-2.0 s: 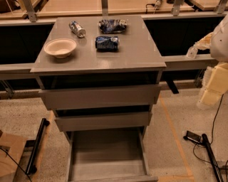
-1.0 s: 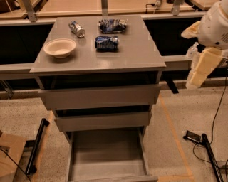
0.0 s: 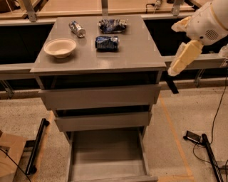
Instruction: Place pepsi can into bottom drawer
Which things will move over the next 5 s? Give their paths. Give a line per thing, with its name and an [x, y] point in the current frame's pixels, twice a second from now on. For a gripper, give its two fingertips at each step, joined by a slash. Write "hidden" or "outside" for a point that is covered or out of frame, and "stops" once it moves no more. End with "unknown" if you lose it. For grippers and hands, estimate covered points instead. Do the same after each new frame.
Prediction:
blue pepsi can: [107, 43] [107, 43] [107, 43] [107, 43] [107, 43] [107, 43] [106, 44] [111, 47] [120, 47] [131, 48] [139, 55]
robot gripper: [171, 73]/[172, 28] [148, 63]/[154, 27] [132, 57]/[142, 28] [119, 52]/[131, 28] [110, 51]/[122, 30] [105, 50]/[114, 33] [105, 46]/[110, 36] [110, 48]/[113, 38] [120, 47]/[123, 36] [131, 48]/[133, 35] [139, 56]/[143, 41]

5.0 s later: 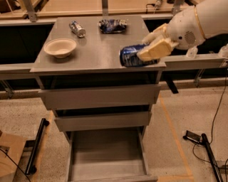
blue pepsi can: [139, 55] [139, 68] [132, 85] [121, 104] [112, 120] [104, 135] [99, 144] [100, 153] [102, 156] [101, 158] [102, 162]
robot gripper: [139, 56]/[143, 41] [139, 68]/[143, 54] [133, 86]/[136, 73] [123, 106]/[126, 94] [114, 122]/[117, 110] [105, 137]/[109, 127] [100, 145]/[103, 136] [102, 153]/[104, 145] [104, 157]/[105, 150] [103, 158]/[105, 152] [102, 161]/[105, 152]

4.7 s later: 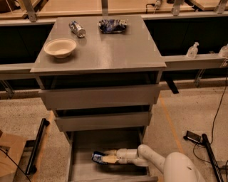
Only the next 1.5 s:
blue pepsi can: [101, 158] [102, 163] [104, 168] [105, 172]
robot gripper: [102, 159]/[104, 153] [101, 162]/[105, 151] [101, 165]/[105, 149] [100, 167]/[106, 148]

